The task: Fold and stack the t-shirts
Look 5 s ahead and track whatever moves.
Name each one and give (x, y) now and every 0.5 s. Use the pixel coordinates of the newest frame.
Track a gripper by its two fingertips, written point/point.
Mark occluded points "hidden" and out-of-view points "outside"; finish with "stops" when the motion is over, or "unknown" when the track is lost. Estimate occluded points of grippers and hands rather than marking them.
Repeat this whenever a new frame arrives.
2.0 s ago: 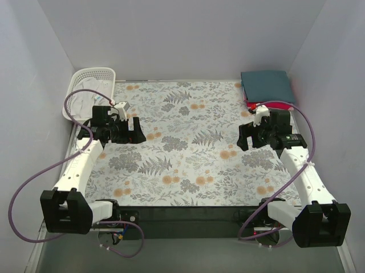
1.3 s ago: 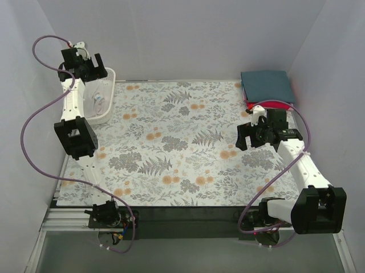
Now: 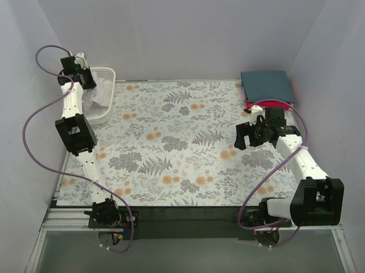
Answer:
white t-shirt: (91, 97) (124, 70) (148, 103) (168, 143) (170, 148) stops
robot's left gripper: (95, 84)/(96, 83) (115, 34)/(116, 35) (127, 82)/(133, 81) (124, 133)/(133, 135) (144, 151)/(151, 159) (155, 160)/(160, 167) (161, 162)/(164, 166) (168, 160)/(169, 161) (145, 125)/(145, 125) (128, 120)/(129, 120) (127, 122)/(128, 122)
robot's right gripper: (235, 145)/(250, 140) (237, 142)/(253, 137) (238, 143)/(254, 137) (230, 153)/(237, 148) (223, 167)/(227, 163) (223, 169)/(223, 169) (223, 169)/(223, 169) (234, 139)/(234, 139) (212, 139)/(217, 135) (197, 168)/(200, 163) (222, 148)/(226, 143)

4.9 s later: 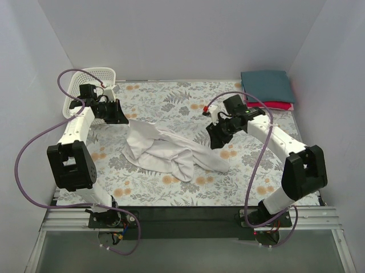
white t-shirt: (168, 150) (168, 150) (168, 150) (170, 136) (179, 121) (190, 99) (200, 111) (198, 156) (185, 182) (177, 157) (175, 150)
robot's left gripper: (128, 122)/(128, 122) (127, 122)/(128, 122) (127, 122)/(128, 122) (123, 105)/(124, 105) (116, 78)/(117, 78) (96, 55)/(98, 56) (50, 78)/(53, 79) (100, 102)/(102, 102) (124, 132)/(125, 132) (122, 106)/(123, 106) (122, 112)/(123, 112)
robot's right gripper: (210, 148)/(215, 143) (228, 165)/(232, 159) (227, 166)/(229, 164) (233, 142)/(233, 142) (248, 92)/(248, 92) (278, 61)/(278, 61) (352, 61)/(352, 61) (272, 83)/(272, 83) (238, 124)/(238, 124) (234, 106)/(234, 106) (234, 104)/(234, 104)

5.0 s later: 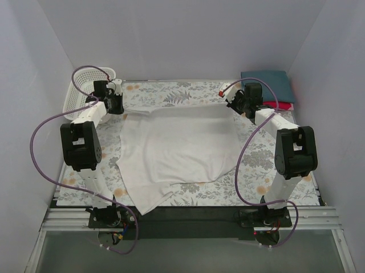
robot's left gripper: (122, 110)/(123, 111) (123, 120)/(124, 120) (124, 142)/(125, 142) (124, 146)/(130, 146) (119, 114)/(128, 114) (121, 116)/(129, 116) (124, 122)/(131, 122) (127, 123)/(128, 123) (123, 125)/(124, 125) (131, 112)/(139, 113) (137, 135)/(145, 136)
robot's right gripper: (234, 104)/(234, 104) (236, 106)/(236, 106) (236, 118)/(236, 118) (236, 126)/(237, 125) (235, 102)/(238, 98) (228, 118)/(230, 115) (228, 119)/(230, 117) (229, 119)/(231, 117) (231, 117)/(233, 115) (230, 119)/(236, 112) (227, 147)/(231, 141)

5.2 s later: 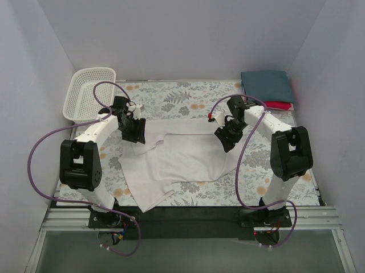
white t-shirt: (176, 155) (176, 155) (178, 155) (179, 155) (179, 154) (180, 148) (181, 141) stops
robot's left gripper: (137, 142)/(145, 143) (137, 143)/(145, 144) (137, 145)/(145, 146) (134, 145)/(142, 146) (136, 141)/(142, 142) (138, 130)/(143, 131) (137, 121)/(146, 125) (136, 149)/(144, 154) (135, 153)/(143, 158) (134, 157)/(141, 163) (132, 166)/(138, 172)
robot's right gripper: (225, 151)/(230, 146) (228, 157)/(228, 155) (240, 167)/(240, 167) (246, 166)/(249, 161) (228, 149)/(230, 147) (225, 138)/(229, 135) (236, 140)/(241, 131) (245, 167)/(247, 162) (250, 165)/(251, 161) (241, 163)/(243, 158) (244, 164)/(244, 163)

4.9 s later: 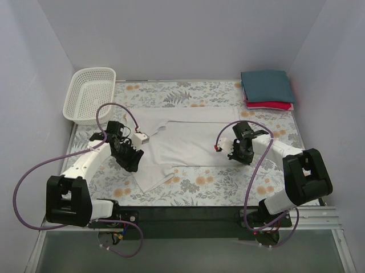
white t-shirt: (181, 141) (181, 141) (180, 143) (181, 144) (183, 140) (184, 135) stops
robot's left gripper: (132, 166)/(137, 170) (135, 173)/(139, 178) (137, 173)/(138, 174) (133, 174)/(134, 175) (135, 147)/(136, 147) (137, 137)/(137, 138) (136, 133)/(137, 133) (136, 132)/(137, 133) (135, 132)/(136, 133) (125, 136)/(132, 139) (124, 151)/(130, 152)
robot's right gripper: (244, 163)/(244, 163) (244, 162)/(244, 162) (244, 162)/(244, 162) (248, 162)/(248, 162) (246, 148)/(246, 148) (243, 136)/(243, 136) (243, 133)/(243, 133) (242, 132)/(242, 132) (241, 133)/(241, 131) (245, 126)/(250, 120) (242, 140)/(247, 137)

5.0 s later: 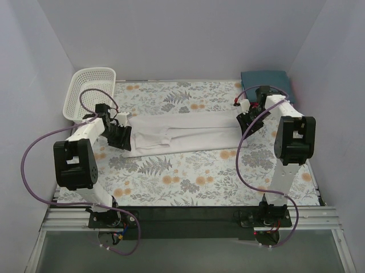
white t-shirt: (184, 134) (184, 136) (185, 140) stops
robot's left gripper: (124, 148)/(130, 150) (128, 160)/(129, 160) (125, 159)/(129, 160) (136, 153)/(140, 152) (137, 158)/(142, 155) (137, 158)/(142, 156) (140, 158)/(141, 158) (141, 142)/(142, 142) (143, 129)/(144, 129) (140, 128)/(143, 126) (153, 137)/(156, 136)
robot's right gripper: (243, 138)/(249, 135) (244, 147)/(244, 147) (247, 146)/(253, 143) (198, 138)/(202, 136) (173, 153)/(177, 153) (167, 154)/(172, 154) (169, 153)/(171, 153) (178, 150)/(181, 149) (187, 156)/(187, 155) (197, 145)/(197, 145) (219, 132)/(220, 132)

